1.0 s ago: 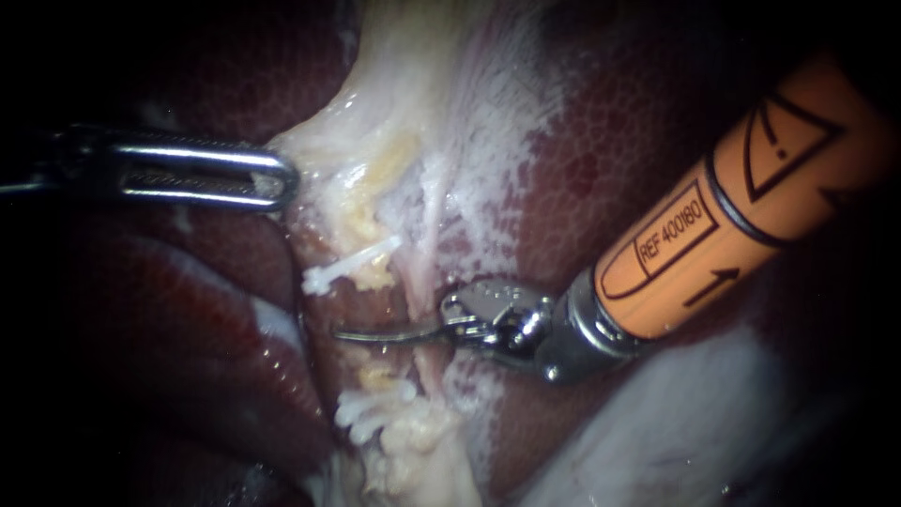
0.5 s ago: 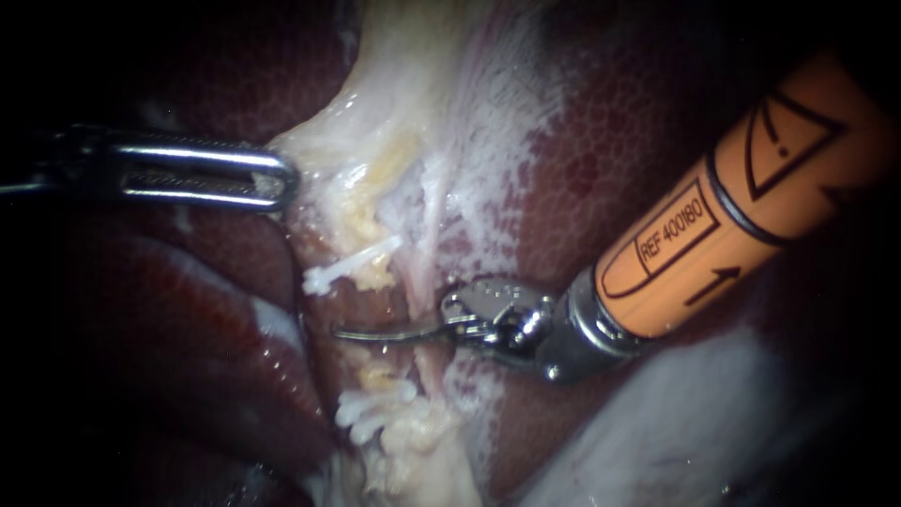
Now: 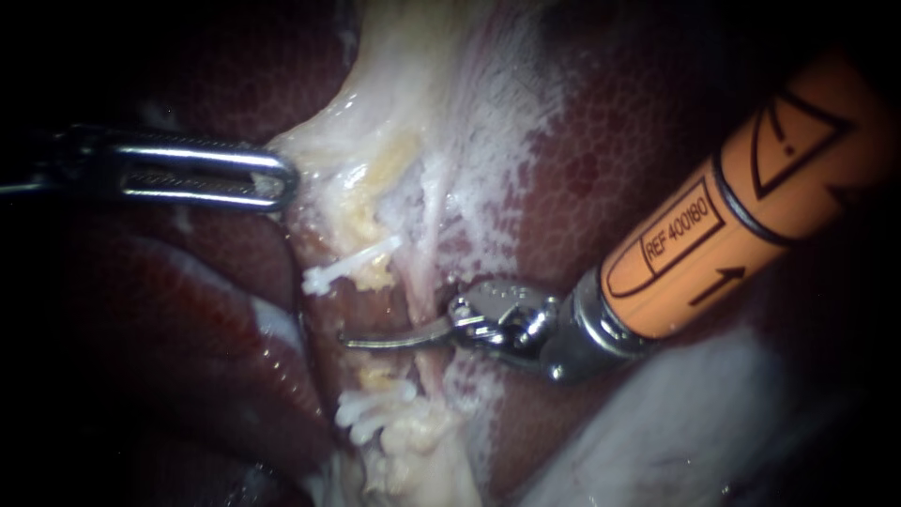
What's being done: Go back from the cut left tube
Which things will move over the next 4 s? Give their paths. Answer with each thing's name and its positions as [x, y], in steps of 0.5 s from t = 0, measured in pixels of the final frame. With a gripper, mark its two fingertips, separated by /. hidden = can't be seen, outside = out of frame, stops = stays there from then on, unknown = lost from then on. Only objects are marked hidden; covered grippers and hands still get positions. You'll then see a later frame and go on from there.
pale gallbladder with clipped duct: [394, 130] [394, 130] [394, 130] [394, 130] [394, 130] [398, 132] [408, 137] [419, 141] [428, 144]
left gripper (forceps): [298, 182]/[291, 192] [298, 182]/[291, 192] [294, 182]/[287, 192] [293, 181]/[287, 191] [293, 180]/[288, 190] [300, 185]/[294, 195] [321, 202]/[315, 211] [354, 226]/[348, 235] [380, 246]/[374, 255]
right gripper (scissors): [339, 337]/[342, 344] [341, 331]/[356, 377] [415, 348]/[449, 406] [480, 305]/[503, 383] [529, 271]/[548, 361] [545, 261]/[563, 352] [545, 264]/[563, 354] [548, 265]/[567, 355] [550, 266]/[570, 356]

